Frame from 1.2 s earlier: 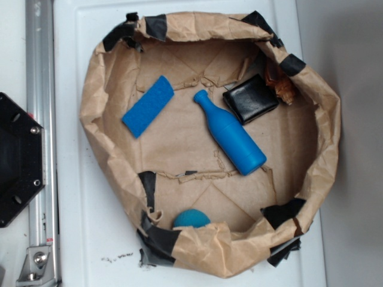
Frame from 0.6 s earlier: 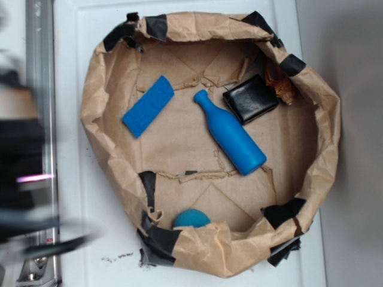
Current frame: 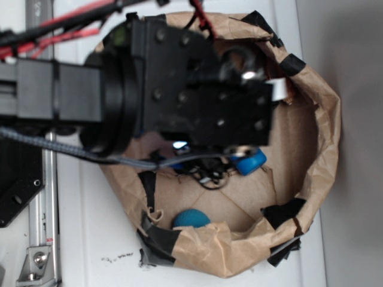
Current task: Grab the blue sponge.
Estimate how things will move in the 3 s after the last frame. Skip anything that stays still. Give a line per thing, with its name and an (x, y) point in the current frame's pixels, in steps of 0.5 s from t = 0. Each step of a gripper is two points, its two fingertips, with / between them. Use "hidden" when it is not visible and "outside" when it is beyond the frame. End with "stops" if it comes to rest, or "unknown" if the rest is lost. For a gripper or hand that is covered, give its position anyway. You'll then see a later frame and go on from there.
black robot gripper: (211, 166)/(209, 84) (174, 152)/(164, 80) (168, 148)/(147, 78) (173, 149)/(148, 79) (183, 148)/(159, 82) (189, 143)/(168, 85) (189, 142)/(170, 88)

